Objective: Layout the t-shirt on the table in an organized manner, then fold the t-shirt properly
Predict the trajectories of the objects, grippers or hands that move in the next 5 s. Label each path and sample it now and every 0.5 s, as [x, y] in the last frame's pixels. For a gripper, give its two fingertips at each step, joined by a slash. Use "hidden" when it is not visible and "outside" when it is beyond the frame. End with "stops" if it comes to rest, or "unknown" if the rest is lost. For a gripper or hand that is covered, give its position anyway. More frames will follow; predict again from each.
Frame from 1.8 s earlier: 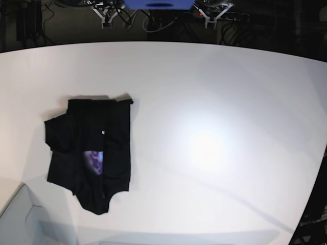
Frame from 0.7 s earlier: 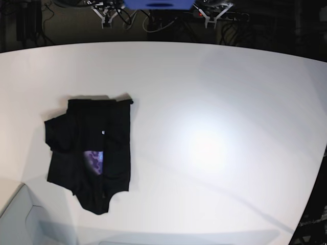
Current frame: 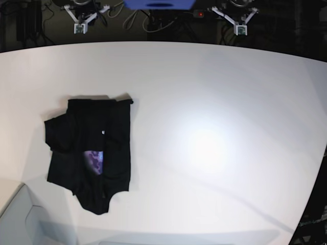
black printed t-shirt: [91, 150] [91, 150] [91, 150] [91, 150] [91, 150] [91, 150] [91, 150] [91, 167] [106, 174] [131, 166] [156, 159]
robot's left gripper: [229, 27]/[229, 27] [232, 47]/[232, 47] [226, 50]/[226, 50] [225, 73]/[225, 73] [237, 95]/[237, 95] [241, 104]/[230, 103] [251, 107]/[236, 109] [251, 107]/[235, 108] [261, 110]/[246, 112] [272, 110]/[257, 113] [287, 105]/[271, 110]
robot's right gripper: [93, 24]/[92, 24] [78, 45]/[77, 45] [73, 80]/[72, 80] [73, 84]/[72, 84] [74, 107]/[73, 106] [81, 141]/[66, 139] [84, 141]/[71, 138] [67, 191]/[66, 190] outside outside [133, 184]/[128, 185]

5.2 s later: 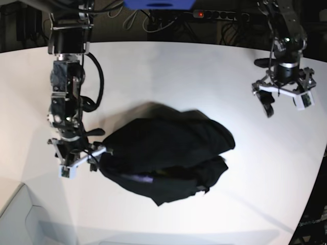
black printed t-shirt: [167, 156] [164, 156] [161, 156] [174, 157] [189, 154] [187, 147] [166, 147] [153, 154] [142, 158] [139, 154] [139, 153]
robot's left gripper: [293, 107]/[267, 116] [265, 160]/[239, 171] [228, 167]/[201, 169] [235, 200]/[232, 200] [253, 173]/[251, 174] [261, 153]/[258, 153] [290, 158]/[287, 158] [280, 172]/[264, 177] [278, 151]/[251, 158] [260, 155]/[235, 160] [248, 163]/[228, 167]
robot's right gripper: [98, 173]/[82, 170] [95, 142]/[74, 137] [98, 122]/[76, 118] [136, 115]/[113, 118] [168, 133]/[148, 136] [144, 144]/[135, 144] [79, 190]/[78, 190] [73, 210]/[71, 210] [67, 169]/[51, 166] [82, 105]/[66, 101] [85, 98]/[68, 95]

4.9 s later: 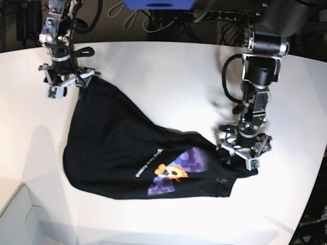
black printed t-shirt: [139, 154] [139, 152] [139, 159] [126, 158] [113, 157] [112, 157] [112, 157] [127, 154] [149, 148] [155, 146] [156, 145]
robot's left gripper: [251, 161]/[226, 165] [243, 167]/[234, 168] [252, 171]/[252, 171] [271, 157]/[271, 157] [236, 146]/[220, 150] [213, 146]/[197, 149] [203, 153]/[201, 153] [212, 177]/[210, 177] [247, 142]/[237, 147] [277, 136]/[267, 146] [259, 163]/[249, 172]
robot's right gripper: [84, 101]/[67, 97] [96, 90]/[84, 87] [53, 134]/[51, 133] [24, 195]/[22, 194] [45, 147]/[33, 143] [48, 137]/[34, 132] [49, 137]/[35, 132] [57, 138]/[43, 133] [77, 131]/[62, 128] [77, 129]/[63, 126] [78, 129]/[63, 126]

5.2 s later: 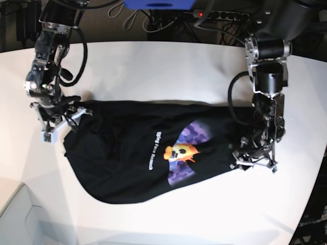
black printed t-shirt: [156, 145] [171, 151] [194, 160] [195, 160] [196, 160] [196, 159] [198, 156] [206, 145] [210, 143] [214, 145] [219, 150]
robot's left gripper: [251, 161]/[240, 169] [261, 200]/[260, 201] [274, 206]/[272, 207] [298, 190]/[280, 207] [293, 131]/[277, 148] [277, 143]/[273, 146] [287, 150]/[286, 151] [290, 118]/[289, 119] [290, 115]/[289, 116] [296, 114]/[295, 115] [297, 108]/[292, 114]
robot's right gripper: [78, 129]/[63, 126] [78, 129]/[63, 126] [82, 129]/[66, 127] [82, 129]/[67, 127] [84, 128]/[69, 125] [84, 127]/[69, 124] [84, 128]/[69, 126] [120, 123]/[100, 125] [136, 128]/[115, 130] [142, 131]/[129, 133] [121, 189]/[119, 189]

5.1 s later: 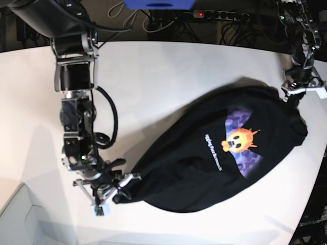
black printed t-shirt: [220, 151] [200, 156] [190, 155] [178, 152] [171, 150] [170, 150] [170, 150] [168, 152] [163, 156] [158, 171] [189, 183]
robot's left gripper: [296, 103]/[291, 109] [311, 106]/[305, 117] [298, 115]/[293, 126] [298, 116]/[294, 127] [298, 137]/[292, 149] [280, 140]/[272, 150] [280, 143]/[272, 153] [265, 149]/[256, 158] [267, 174]/[266, 175] [249, 243]/[248, 243] outside
robot's right gripper: [119, 199]/[118, 200] [103, 190]/[101, 190] [85, 161]/[83, 161] [80, 151]/[69, 148] [93, 153]/[72, 148] [197, 90]/[176, 101] [211, 79]/[195, 96] [213, 86]/[198, 102] [184, 119]/[182, 120] [170, 161]/[167, 162] [209, 163]/[207, 164]

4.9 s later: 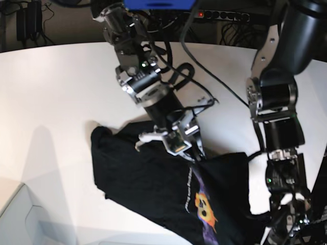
black printed t-shirt: [181, 183] [191, 190] [152, 173] [125, 153] [120, 144] [119, 143] [119, 145] [126, 147] [137, 145] [141, 131] [133, 129]
robot's left gripper: outside outside outside [112, 221]/[91, 216] [133, 226]/[111, 224] [196, 194]/[178, 197] [201, 188]/[182, 191] [238, 165]/[220, 167] [257, 152]/[241, 158] [264, 153]/[248, 159] [222, 166]/[206, 172]
robot's right gripper: [201, 160]/[199, 162] [210, 167]/[208, 168] [116, 162]/[114, 162] [73, 134]/[71, 133] [73, 126]/[60, 119] [71, 130]/[54, 123] [145, 108]/[125, 109] [149, 116]/[129, 120] [172, 139]/[169, 141] [104, 134]/[101, 134] [98, 135]/[81, 135]

